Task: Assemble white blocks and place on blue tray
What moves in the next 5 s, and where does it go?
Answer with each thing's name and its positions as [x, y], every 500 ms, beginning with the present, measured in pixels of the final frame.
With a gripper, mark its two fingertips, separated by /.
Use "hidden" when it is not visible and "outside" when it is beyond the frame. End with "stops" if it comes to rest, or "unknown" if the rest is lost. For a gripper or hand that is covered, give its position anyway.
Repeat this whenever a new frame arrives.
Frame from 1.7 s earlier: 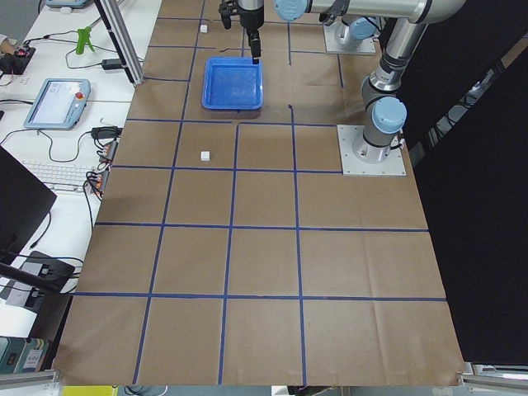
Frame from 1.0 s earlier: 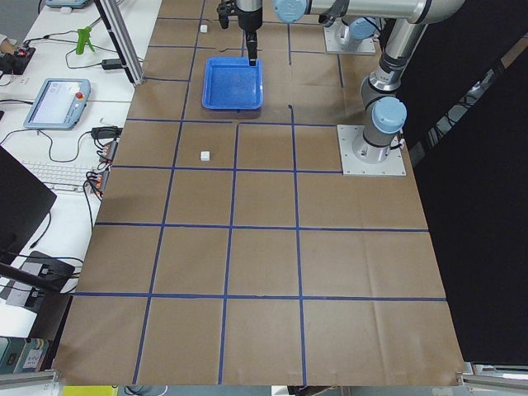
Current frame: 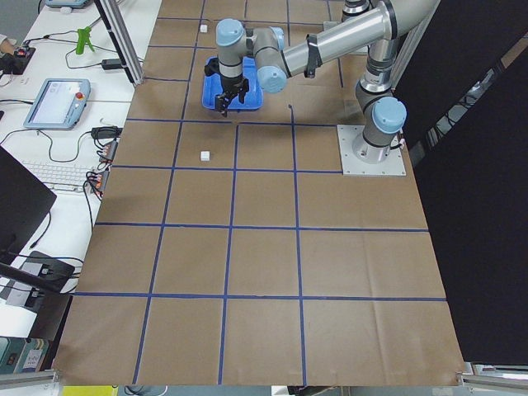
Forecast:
white block: [205, 156] [205, 156] [205, 156] [205, 156] [205, 156] [210, 138] [214, 119] [219, 99] [224, 91] [230, 86] [232, 86]
right gripper: [224, 116]/[243, 102] [214, 130]/[234, 122] [203, 145]/[226, 142] [195, 156]/[219, 156] [195, 157]/[216, 158] [201, 140]/[219, 140] [207, 120]/[221, 120] [213, 100]/[224, 100] [219, 92]/[229, 92] [226, 86]/[235, 86] [226, 84]/[238, 84]
left gripper: outside outside outside [192, 9]/[210, 9] [194, 23]/[213, 23] [196, 25]/[212, 25] [197, 26]/[210, 26] [198, 27]/[209, 27] [197, 24]/[207, 24] [197, 19]/[205, 19] outside

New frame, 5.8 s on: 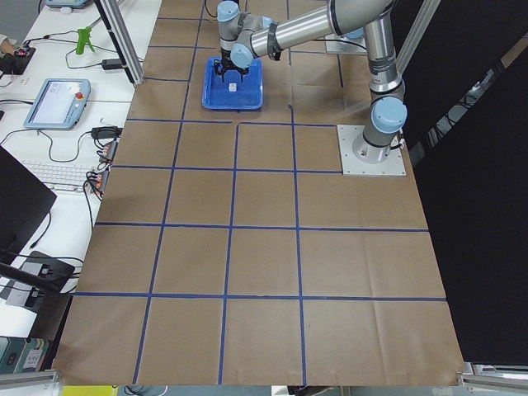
white block: hidden hidden [229, 73] [230, 78] [232, 81] stops
right gripper: [224, 81]/[242, 81] [234, 68]/[253, 65] [245, 55]/[265, 49] [245, 62]/[256, 53] [245, 68]/[249, 57] [243, 65]/[246, 55] [241, 63]/[244, 52] [239, 61]/[242, 50] stops
left gripper: outside outside [224, 72]/[233, 72] [226, 76]/[235, 76] [228, 79]/[237, 79] [228, 80]/[237, 80] [229, 80]/[238, 80] [229, 81]/[238, 81] [229, 82]/[238, 82] [228, 81]/[240, 81] [224, 69]/[238, 70]

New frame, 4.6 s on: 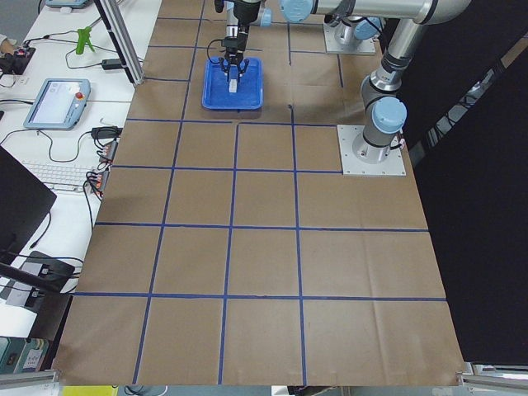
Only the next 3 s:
left gripper: [228, 81]/[240, 81] [222, 66]/[237, 66] [217, 51]/[234, 52] outside outside outside outside

